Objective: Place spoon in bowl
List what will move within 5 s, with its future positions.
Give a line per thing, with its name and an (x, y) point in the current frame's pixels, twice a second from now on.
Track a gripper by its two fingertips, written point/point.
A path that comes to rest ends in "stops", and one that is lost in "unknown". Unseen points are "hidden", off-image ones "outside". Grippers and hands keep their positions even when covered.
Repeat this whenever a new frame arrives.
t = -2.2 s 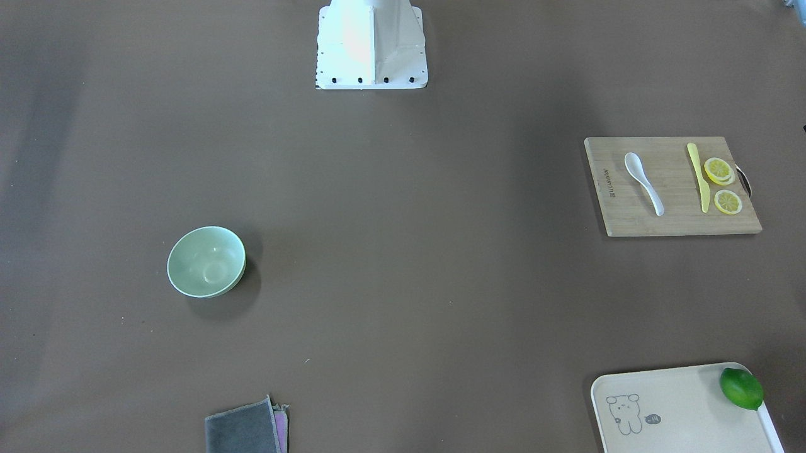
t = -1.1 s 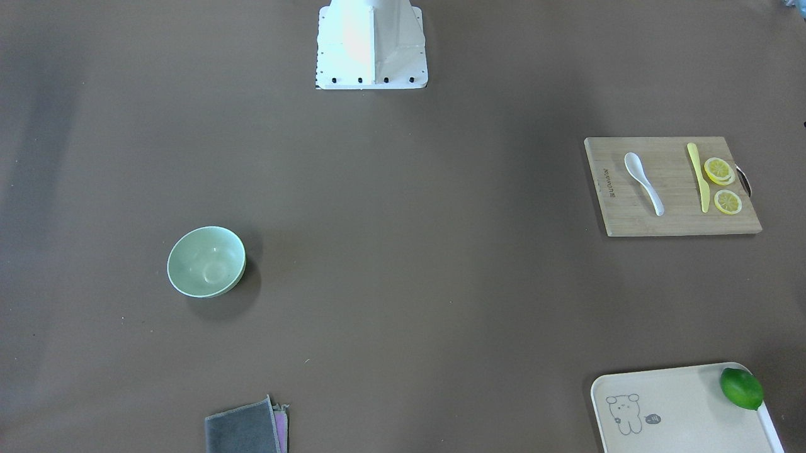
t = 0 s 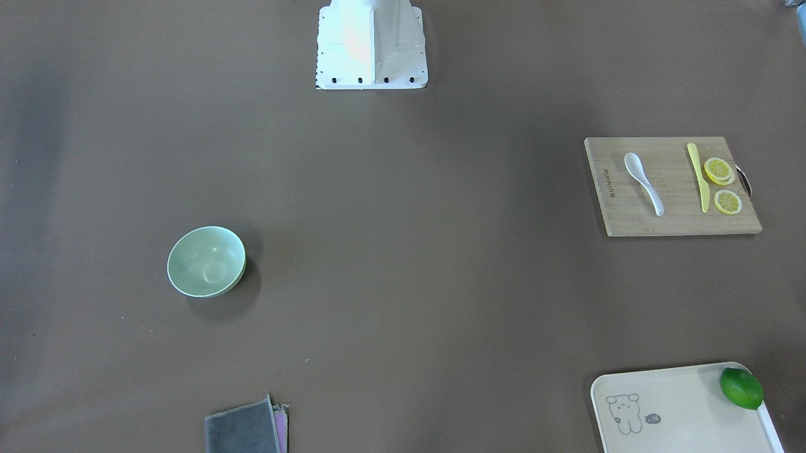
pale green bowl: (206, 262) (206, 262) (207, 262) (218, 260) (229, 257) (277, 241) (347, 216) (371, 209) (376, 210) stops
robot's left gripper: outside outside/(775, 192) outside/(769, 192) outside/(768, 192) outside/(767, 193) outside/(767, 194) outside/(766, 193) outside/(761, 194) outside/(757, 194) (738, 186)/(700, 182) (690, 185)/(656, 187)
robot's right gripper: outside (54, 237)/(1, 242) (174, 245)/(129, 243) (197, 246)/(161, 242) (195, 253)/(185, 251) (236, 251)/(234, 250) (323, 211)/(321, 210) (357, 198)/(351, 195) (355, 216)/(323, 204) (260, 238)/(210, 227) (54, 241)/outside

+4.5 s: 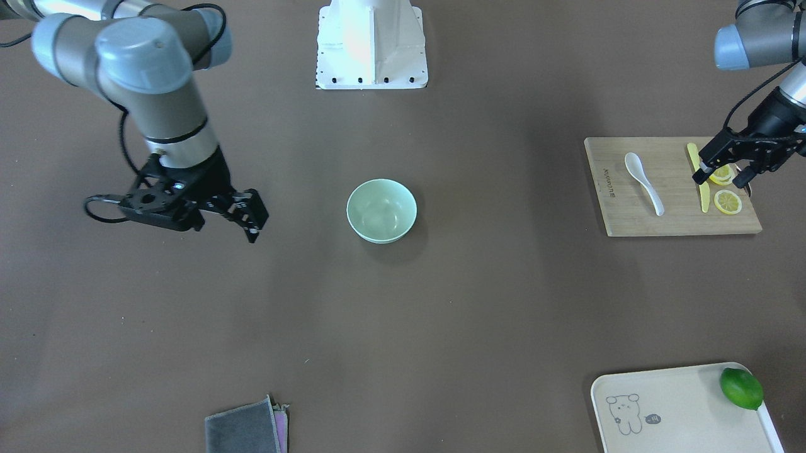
white spoon: (644, 181) (644, 181) (644, 181) (644, 181) (644, 181) (642, 181) (619, 180) (564, 185) (468, 198) (407, 206) (392, 212)
robot's left gripper: (736, 186)/(698, 182) (690, 185)/(655, 187) (677, 189)/(645, 191) (669, 193)/(643, 195) (663, 195)/(641, 196) (660, 195)/(641, 196) (640, 194)/(633, 194) (579, 204)/(572, 204) (479, 216)/(472, 217) (405, 221)/(398, 222) (408, 219)/(393, 221)
robot's right gripper: (255, 239)/(205, 228) (48, 241)/outside outside outside outside outside outside outside outside stops

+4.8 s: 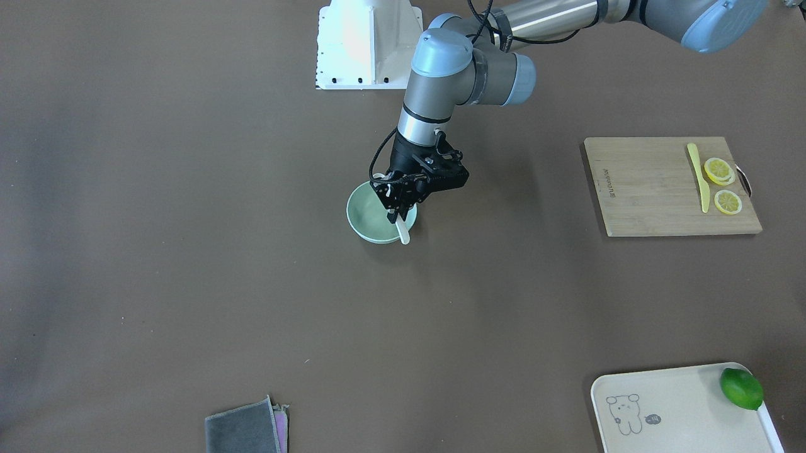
white spoon: (392, 209) (392, 217) (393, 225) stops
robot's left gripper: (402, 221)/(395, 223) (455, 213)/(426, 214) (643, 212)/(597, 207) outside/(790, 175) outside outside outside outside stops

